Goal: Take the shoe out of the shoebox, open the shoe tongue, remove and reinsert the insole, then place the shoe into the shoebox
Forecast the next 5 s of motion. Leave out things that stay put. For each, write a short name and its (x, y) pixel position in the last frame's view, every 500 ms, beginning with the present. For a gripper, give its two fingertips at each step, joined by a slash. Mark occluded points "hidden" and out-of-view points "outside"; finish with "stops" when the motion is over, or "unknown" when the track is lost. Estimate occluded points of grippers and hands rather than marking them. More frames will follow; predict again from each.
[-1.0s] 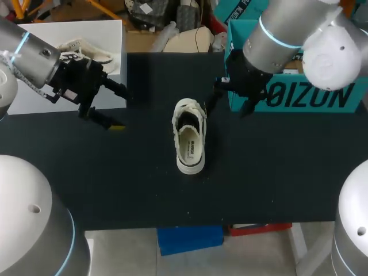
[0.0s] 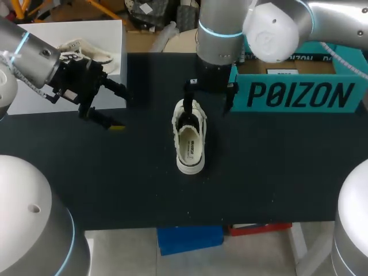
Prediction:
black and white canvas shoe: (189, 136) (189, 136) (189, 136) (191, 131) (193, 122) (196, 113) (213, 83) (232, 50) (245, 44) (269, 42) (294, 40)
robot's right gripper: (191, 115)/(220, 114) (197, 122)/(212, 121) (198, 129)/(210, 128) (198, 135)/(208, 134) (202, 139)/(203, 139) (206, 123)/(207, 123) (226, 79)/(227, 78) (245, 40)/(245, 40) (248, 38)/(248, 37) (276, 33)/(276, 32) (301, 33)/(301, 32)

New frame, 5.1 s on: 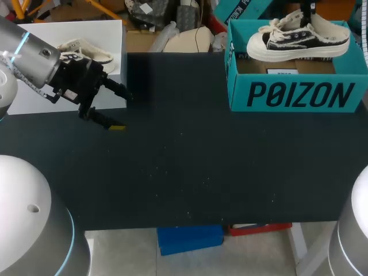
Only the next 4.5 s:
black and white canvas shoe: (298, 39) (305, 41) (297, 52) (290, 63) (285, 72) (282, 78) stops
robot's right gripper: (304, 32)/(304, 32) (310, 36)/(310, 36) (303, 42)/(303, 42) (294, 62)/(294, 62) (287, 74)/(287, 73) (287, 82)/(288, 78) (294, 75)/(299, 61) (300, 49)/(308, 32) (267, 35)/(280, 18) (231, 62)/(247, 45)

